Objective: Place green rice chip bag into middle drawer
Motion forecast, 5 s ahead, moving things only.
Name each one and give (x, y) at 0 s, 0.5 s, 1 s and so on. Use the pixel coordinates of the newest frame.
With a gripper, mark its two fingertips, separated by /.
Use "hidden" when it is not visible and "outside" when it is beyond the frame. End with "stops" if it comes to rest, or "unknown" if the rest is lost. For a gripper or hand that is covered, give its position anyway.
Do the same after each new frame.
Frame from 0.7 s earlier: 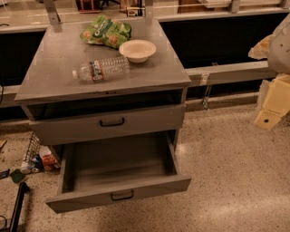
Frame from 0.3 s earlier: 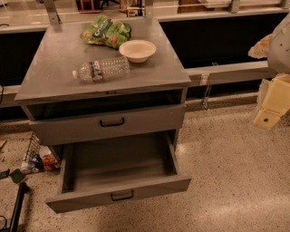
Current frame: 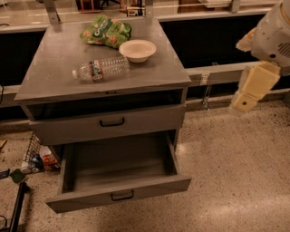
robot gripper: (234, 112)/(237, 46) (202, 86)/(209, 49) (179, 68)/(189, 46) (176, 66)/(188, 45) (170, 61)/(183, 44) (159, 55)/(171, 41) (143, 50)/(154, 34) (136, 46)/(154, 24) (130, 39)/(145, 20) (122, 31)/(133, 20) (112, 28)/(126, 19)

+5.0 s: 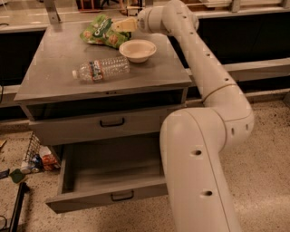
green rice chip bag: (106, 32) (106, 32) (106, 32) (105, 32) (98, 33) (90, 33) (87, 33) stops
robot gripper: (112, 28)/(126, 19) (110, 31)/(123, 20) (107, 35)/(121, 22) (96, 37)/(113, 21) (95, 35)/(106, 24) (100, 33)/(103, 30) (103, 34)/(104, 32) (107, 28)/(108, 26) (111, 20)/(112, 19) (113, 14)/(115, 13) outside

